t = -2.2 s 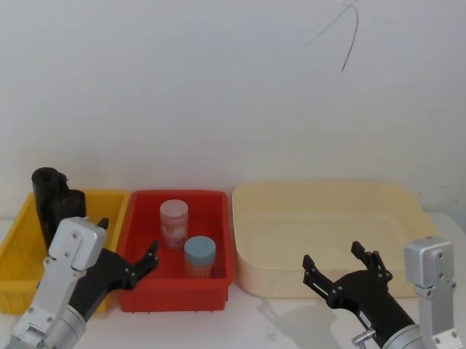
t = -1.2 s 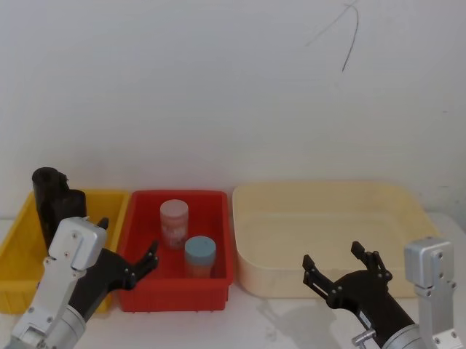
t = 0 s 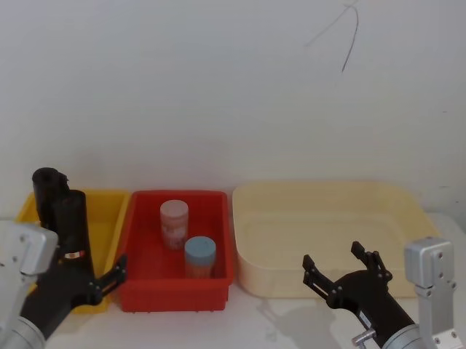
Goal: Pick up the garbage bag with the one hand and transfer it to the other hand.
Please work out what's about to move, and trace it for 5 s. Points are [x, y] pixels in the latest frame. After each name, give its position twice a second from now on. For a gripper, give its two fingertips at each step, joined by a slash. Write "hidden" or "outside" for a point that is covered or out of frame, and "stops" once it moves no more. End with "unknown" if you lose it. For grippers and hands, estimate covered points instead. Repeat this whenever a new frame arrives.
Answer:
black garbage bag roll: [71, 237] [71, 237] [71, 237] [71, 237] [71, 237] [71, 235] [71, 222] [88, 192] [136, 171] [183, 165] [218, 165]
robot's left gripper: [79, 240]/[128, 259] [48, 235]/[97, 249] [37, 227]/[85, 239] [43, 219]/[89, 231] [57, 216]/[99, 228] [70, 218]/[94, 226] [68, 205]/[88, 212] [87, 166]/[106, 175] [139, 149]/[157, 157] [191, 142]/[208, 150] [219, 144]/[236, 153]
robot's right gripper: [304, 258]/[351, 244] [304, 258]/[351, 244] [304, 258]/[351, 244] [304, 258]/[351, 244] [304, 258]/[351, 244] [304, 258]/[351, 244] [304, 258]/[351, 244] [304, 258]/[351, 244] [300, 256]/[345, 242] [276, 246]/[320, 230] [246, 236]/[287, 218]

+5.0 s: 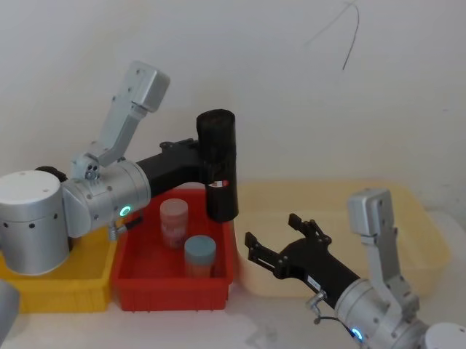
black garbage bag roll: [218, 165] [227, 166] [231, 167] [232, 167] [232, 167] [232, 167] [232, 167] [233, 166] [242, 163] [260, 177] [269, 229]
robot's left gripper: [219, 144]/[236, 153] [228, 145]/[245, 154] [231, 146]/[248, 154] [232, 146]/[249, 154] [232, 146]/[249, 154] [232, 146]/[249, 154] [232, 146]/[249, 154] [230, 144]/[252, 155] [221, 143]/[260, 161] [199, 151]/[239, 164] [159, 154]/[201, 162]
robot's right gripper: [246, 236]/[287, 218] [229, 231]/[270, 211] [223, 220]/[264, 198] [213, 220]/[254, 200] [209, 214]/[251, 196] [206, 206]/[248, 190] [210, 201]/[239, 190] [212, 199]/[235, 191] [225, 193]/[248, 187] [245, 195]/[268, 191] [264, 209]/[295, 204]

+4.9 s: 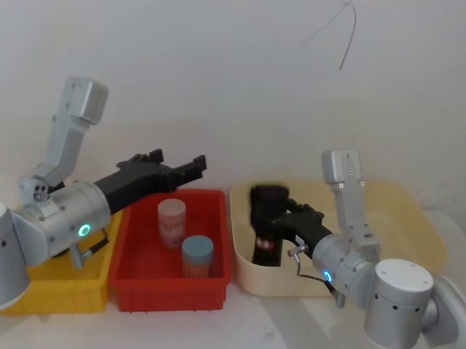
robot's left gripper: [167, 154]/[208, 162] [145, 155]/[188, 161] [139, 155]/[182, 161] stops
robot's right gripper: [260, 208]/[288, 203] [283, 195]/[324, 196] [295, 171]/[338, 172] [272, 181]/[315, 173] [229, 214]/[269, 195] [179, 246]/[216, 218] [155, 253]/[190, 221] [158, 252]/[192, 220] [168, 252]/[201, 220] [179, 259]/[209, 226] [186, 260]/[215, 227]

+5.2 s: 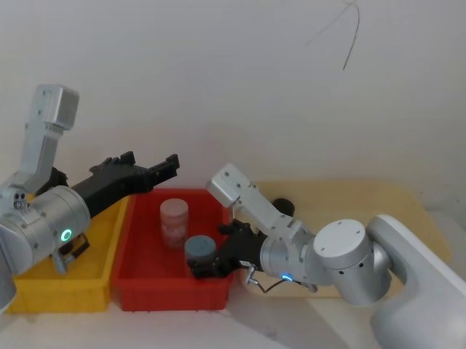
toothpick jar with blue lid: [199, 260] [198, 260] [197, 259] [197, 258] [196, 258] [195, 258] [195, 258] [195, 258] [195, 258] [197, 254] [203, 232]
robot's right gripper: [188, 263]/[216, 230] [186, 266]/[213, 232] [183, 269]/[210, 235] [186, 265]/[215, 232] [185, 243]/[216, 214] [181, 250]/[212, 221] [172, 254]/[203, 226] [171, 257]/[202, 229] [176, 259]/[204, 234] [183, 250]/[204, 233] [189, 222]/[212, 207]

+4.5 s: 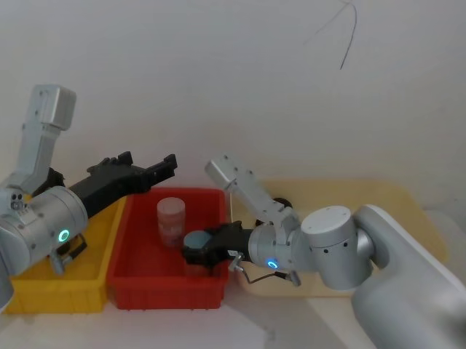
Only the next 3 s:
toothpick jar with blue lid: [197, 254] [203, 232] [237, 194] [287, 215] [360, 263] stops
robot's right gripper: [183, 250]/[204, 233] [189, 222]/[212, 207] [228, 179]/[253, 171] [282, 154]/[314, 154] [304, 152]/[345, 152] [273, 180]/[315, 166] [215, 234]/[256, 200]

